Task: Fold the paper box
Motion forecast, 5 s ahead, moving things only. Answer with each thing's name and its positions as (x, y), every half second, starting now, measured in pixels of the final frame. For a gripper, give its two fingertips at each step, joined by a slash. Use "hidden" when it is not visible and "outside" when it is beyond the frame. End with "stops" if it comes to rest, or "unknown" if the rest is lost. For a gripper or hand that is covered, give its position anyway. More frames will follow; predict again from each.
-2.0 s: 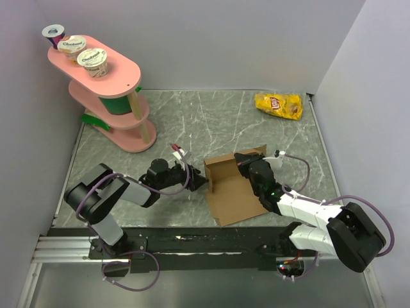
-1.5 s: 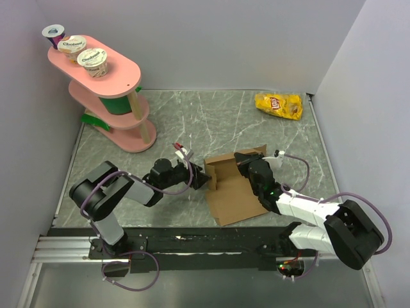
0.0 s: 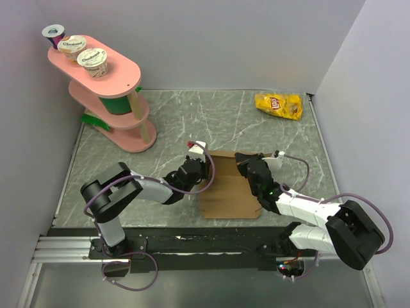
brown cardboard box: (232, 184) (226, 190) (221, 197) (215, 204) (211, 209) (206, 210) (203, 207) (203, 208) (200, 209) (198, 210) (194, 210)
robot's left gripper: (206, 161)/(208, 161) (206, 161)/(208, 162) (200, 164)/(202, 165) (197, 178)/(198, 179) (196, 184)/(197, 185) (193, 185)/(196, 187) (188, 179)/(193, 182) (190, 182)/(190, 182) (190, 179)/(190, 179) (191, 180)/(194, 181) (183, 178)/(195, 182)
robot's right gripper: (237, 154)/(237, 154) (238, 156)/(238, 156) (238, 147)/(250, 156) (223, 161)/(240, 152) (215, 188)/(228, 174) (220, 181)/(221, 180) (219, 180)/(219, 180) (220, 182)/(220, 182) (218, 183)/(218, 183) (219, 188)/(219, 188) (218, 187)/(218, 187)

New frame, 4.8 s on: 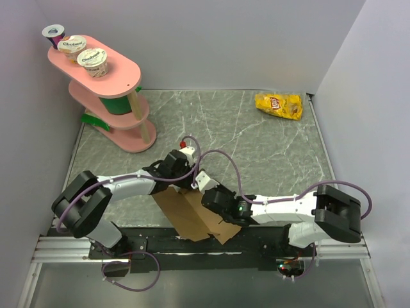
brown cardboard box: (197, 209) (191, 211) (189, 212) (190, 211) (201, 197) (202, 196) (202, 195) (201, 193) (201, 192) stops
robot's left gripper: (185, 178)/(196, 183) (184, 174)/(195, 178) (176, 168)/(188, 171) (173, 171)/(180, 171) (174, 167)/(181, 167) (179, 167)/(184, 168) (188, 165)/(192, 167) (195, 163)/(199, 167) (196, 161)/(202, 166) (200, 161)/(203, 164) (204, 160)/(207, 162)
robot's right gripper: (219, 188)/(219, 188) (217, 187)/(217, 187) (216, 187)/(216, 187) (217, 183)/(217, 183) (216, 168)/(216, 168) (211, 170)/(211, 170) (214, 171)/(214, 171) (215, 172)/(215, 172) stops

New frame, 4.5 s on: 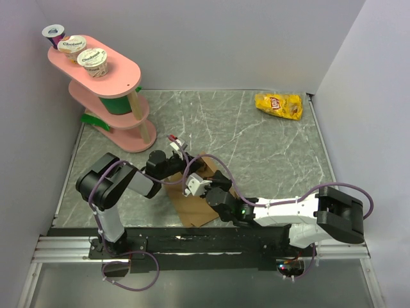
brown cardboard box: (201, 191) (202, 190) (202, 189) (208, 199) (219, 201) (222, 200) (223, 199) (224, 198) (224, 198) (223, 199) (218, 197)
robot's left gripper: (201, 161)/(204, 163) (204, 160)/(207, 162) (205, 158)/(208, 160) (202, 167)/(204, 168) (202, 171)/(204, 172) (201, 173)/(202, 173) (203, 172)/(204, 172) (207, 169)/(208, 169) (205, 168)/(206, 168) (205, 173)/(206, 173) (207, 171)/(207, 171)
robot's right gripper: (216, 172)/(216, 172) (218, 172)/(218, 172) (219, 171)/(219, 171) (211, 180)/(220, 171) (214, 177)/(230, 165) (219, 163)/(237, 157) (222, 161)/(239, 158) (222, 165)/(239, 163) (221, 170)/(237, 168) (225, 171)/(242, 164) (222, 178)/(232, 173)

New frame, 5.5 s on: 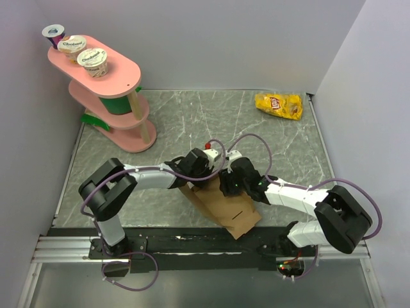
brown cardboard box: (222, 201) (222, 202) (223, 201) (224, 200) (223, 200) (221, 200) (220, 199) (219, 200) (213, 195) (202, 189) (200, 190)
robot's left gripper: (204, 180)/(207, 182) (205, 181)/(206, 181) (204, 179)/(205, 179) (202, 176)/(203, 176) (202, 176)/(204, 177) (196, 173)/(204, 177) (190, 175)/(204, 180) (190, 173)/(206, 178) (182, 159)/(198, 161) (177, 148)/(192, 152) (177, 133)/(192, 142)
robot's right gripper: (220, 188)/(230, 184) (222, 189)/(231, 186) (227, 188)/(232, 186) (230, 187)/(233, 186) (230, 187)/(233, 186) (229, 186)/(232, 185) (228, 185)/(231, 184) (227, 185)/(230, 184) (225, 179)/(226, 178) (218, 164)/(218, 164) (218, 157)/(218, 157)

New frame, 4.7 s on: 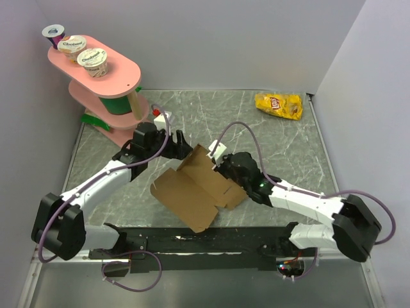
brown cardboard box: (198, 187) (200, 191) (203, 195) (203, 194) (199, 183) (196, 182) (196, 181) (196, 183) (195, 185) stops
robot's left gripper: (177, 145)/(192, 149) (180, 139)/(193, 150) (183, 153)/(190, 164) (176, 151)/(188, 161) (171, 143)/(185, 152) (180, 143)/(188, 149) (185, 148)/(185, 148) (181, 155)/(181, 155) (180, 157)/(180, 157) (178, 153)/(178, 153) (178, 153)/(178, 153)
robot's right gripper: (217, 159)/(217, 159) (219, 157)/(219, 157) (216, 160)/(216, 160) (218, 161)/(218, 161) (219, 150)/(219, 150) (217, 150)/(217, 150) (214, 152)/(217, 149) (220, 150)/(234, 140) (247, 157)/(258, 152) (231, 174)/(241, 163) (227, 167)/(230, 162)

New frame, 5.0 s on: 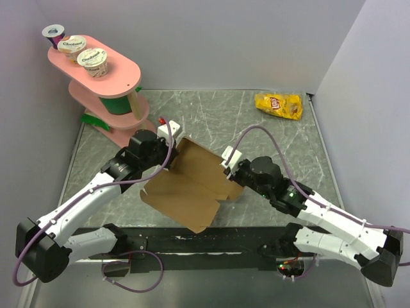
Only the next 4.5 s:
brown cardboard box: (193, 184) (193, 184) (186, 166) (183, 162) (181, 159) (181, 161) (181, 160) (182, 162) (183, 165) (184, 166)
robot's left gripper: (178, 153)/(178, 153) (177, 154)/(177, 154) (162, 144)/(162, 144) (147, 136)/(147, 136) (147, 135)/(147, 135) (147, 136)/(147, 136) (148, 137)/(148, 137) (149, 137)/(149, 137) (153, 139)/(153, 139) (154, 139)/(154, 139)
robot's right gripper: (227, 167)/(230, 162) (223, 167)/(234, 153) (231, 159)/(244, 157) (217, 173)/(223, 175) (214, 159)/(217, 161) (214, 156)/(215, 157) (216, 158)/(216, 159) (218, 160)/(220, 161) (215, 157)/(216, 158) (209, 157)/(210, 157)

